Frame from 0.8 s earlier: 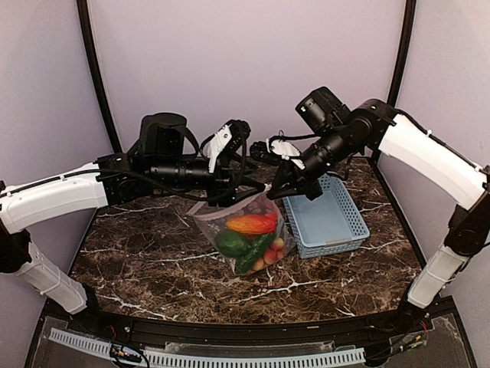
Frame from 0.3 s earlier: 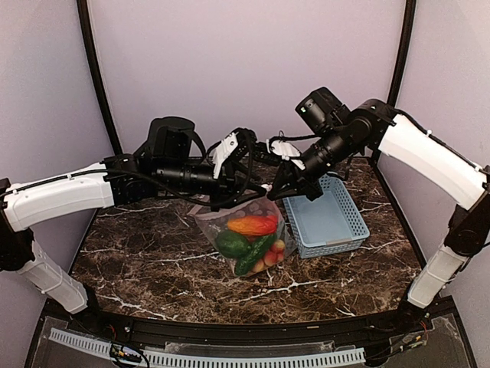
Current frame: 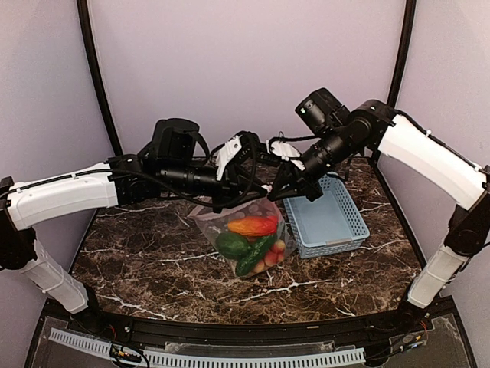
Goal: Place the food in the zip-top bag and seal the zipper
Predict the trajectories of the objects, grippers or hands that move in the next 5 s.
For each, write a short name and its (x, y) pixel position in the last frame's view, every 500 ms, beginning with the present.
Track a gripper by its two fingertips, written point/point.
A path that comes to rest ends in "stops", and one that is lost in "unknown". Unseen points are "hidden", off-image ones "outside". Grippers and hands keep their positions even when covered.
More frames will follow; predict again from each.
clear zip-top bag: (247, 232) (248, 232) (251, 230) (254, 227) (256, 226) (256, 226) (258, 227) (263, 229) (267, 231) (267, 230) (241, 190)
red-orange mango: (253, 225) (253, 226) (257, 223) (260, 218) (262, 219) (263, 219) (264, 220) (266, 221) (268, 221) (266, 221) (241, 185)
green avocado: (233, 245) (233, 246) (239, 244) (242, 241) (246, 240) (249, 240) (253, 241) (260, 243) (268, 246) (267, 244) (232, 201)
green cucumber: (256, 254) (257, 254) (263, 249) (268, 244) (271, 243) (272, 242) (275, 241) (280, 239) (284, 238) (283, 236) (254, 201)
bunch of small red-yellow fruits: (269, 256) (270, 257) (272, 256) (271, 255) (268, 255) (267, 256) (268, 257) (268, 258) (269, 260) (268, 259) (246, 221)
robot's left gripper: (264, 188)/(266, 194) (265, 191)/(266, 193) (262, 187)/(263, 190) (247, 192)/(248, 195) (230, 203)/(231, 206) (210, 213)/(211, 216) (199, 218)/(200, 221) (195, 196)/(212, 218) (261, 205)/(272, 218) (266, 213)/(267, 213) (231, 158)/(232, 158)
robot's right gripper: (269, 199)/(269, 199) (272, 200)/(272, 200) (281, 191)/(281, 190) (288, 184)/(288, 184) (295, 183)/(295, 182) (299, 181)/(299, 180) (300, 180)/(300, 180) (302, 179)/(302, 178) (302, 179)/(302, 179) (301, 180)/(301, 178) (316, 165)/(320, 154)

